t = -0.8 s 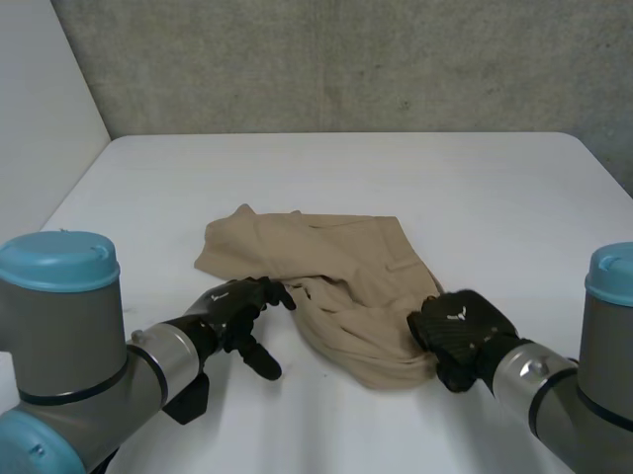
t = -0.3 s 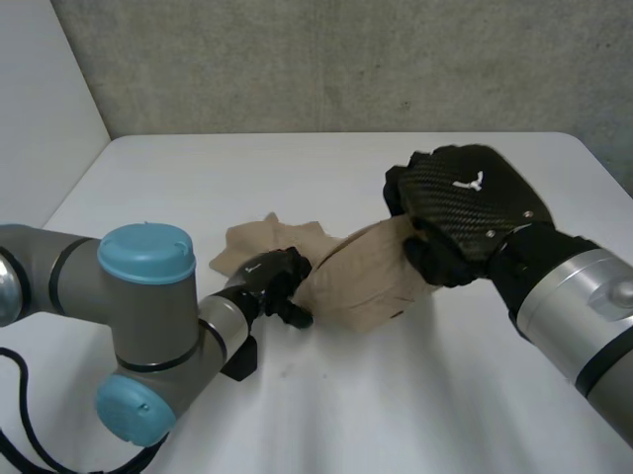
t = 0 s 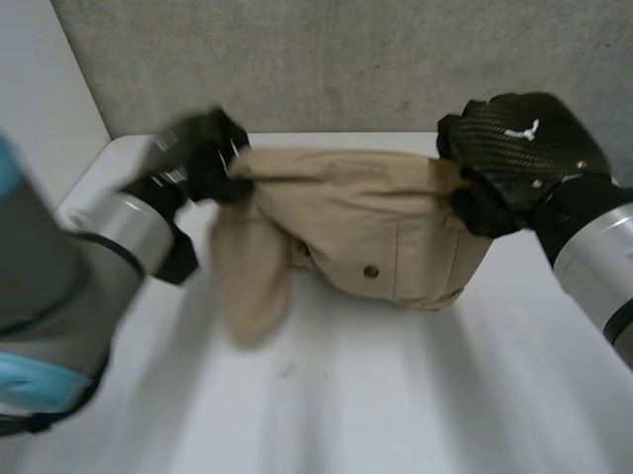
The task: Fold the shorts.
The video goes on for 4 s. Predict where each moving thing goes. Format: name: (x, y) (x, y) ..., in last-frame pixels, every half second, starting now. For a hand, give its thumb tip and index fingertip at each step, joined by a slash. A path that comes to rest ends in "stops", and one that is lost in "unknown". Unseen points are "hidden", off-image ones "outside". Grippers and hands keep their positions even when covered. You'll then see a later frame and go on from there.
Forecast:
tan shorts: (342, 231) (315, 273) (318, 252) (320, 253) (319, 281) stops
left robot hand: (246, 186)/(242, 160) (228, 227)/(234, 194) (237, 267)/(244, 237) (237, 315)/(248, 266) (217, 360)/(238, 279) (203, 375)/(225, 316) (190, 390)/(212, 352) (185, 376)/(210, 337) (191, 343)/(205, 321)
right robot hand: (457, 198)/(449, 167) (457, 233)/(445, 206) (448, 252)/(437, 230) (448, 290)/(437, 273) (459, 336)/(450, 324) (462, 337)/(453, 326) (464, 339)/(457, 327) stops

